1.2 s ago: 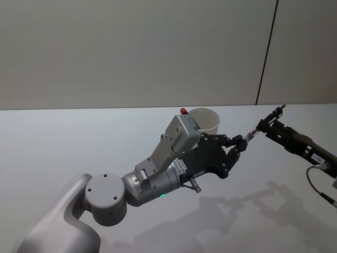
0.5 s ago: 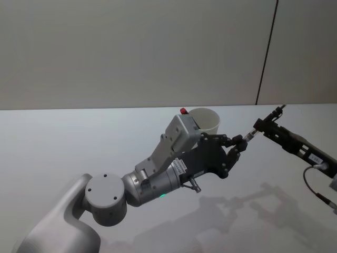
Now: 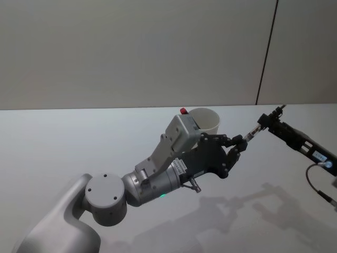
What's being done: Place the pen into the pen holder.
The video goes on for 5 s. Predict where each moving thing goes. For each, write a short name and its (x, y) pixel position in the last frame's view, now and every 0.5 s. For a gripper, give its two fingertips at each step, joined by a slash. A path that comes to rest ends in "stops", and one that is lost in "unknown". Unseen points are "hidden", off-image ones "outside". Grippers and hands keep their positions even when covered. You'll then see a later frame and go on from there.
black pen: (256, 132) (256, 132) (256, 132) (256, 131) (255, 132) (256, 131) (265, 121) (261, 106) (247, 98) (233, 90) (224, 90)
robot's left gripper: (240, 142)/(243, 147) (240, 142)/(243, 147) (240, 142)/(243, 147) (240, 142)/(243, 147) (238, 137)/(248, 151) (233, 130)/(253, 158) stops
robot's right gripper: (260, 120)/(270, 120) (267, 114)/(275, 114) (270, 114)/(273, 113) (272, 115)/(274, 115) (272, 116)/(273, 115) (273, 115)/(274, 114) (280, 106)/(282, 105) (275, 92)/(277, 91) (256, 78)/(258, 77) (241, 75)/(244, 73) (231, 75)/(234, 74)

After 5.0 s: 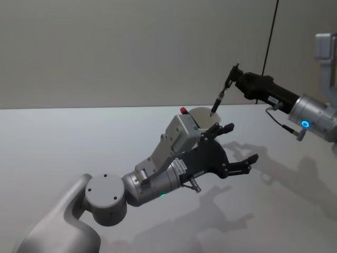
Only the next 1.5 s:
black pen: (224, 90) (215, 93) (209, 115) (204, 137)
robot's right gripper: (231, 75)/(234, 74) (221, 78)/(223, 77) (210, 82)/(219, 77) (205, 85)/(223, 76)

